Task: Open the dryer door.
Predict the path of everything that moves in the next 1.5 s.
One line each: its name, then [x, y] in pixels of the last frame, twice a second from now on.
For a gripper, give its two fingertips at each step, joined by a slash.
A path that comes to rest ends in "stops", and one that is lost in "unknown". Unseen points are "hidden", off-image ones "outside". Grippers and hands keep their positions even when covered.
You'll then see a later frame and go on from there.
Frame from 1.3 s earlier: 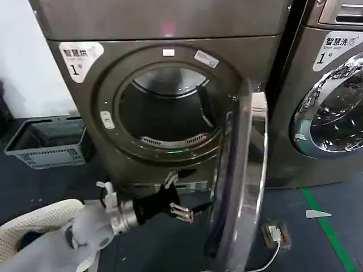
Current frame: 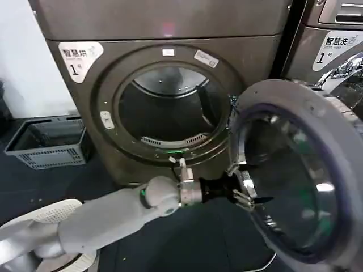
round glass dryer door: [303, 178] [308, 165] [312, 154] [313, 146]
black robot gripper: [259, 166]/[274, 198] [269, 162]/[285, 192] [278, 159]/[295, 187] [285, 154]/[302, 182]

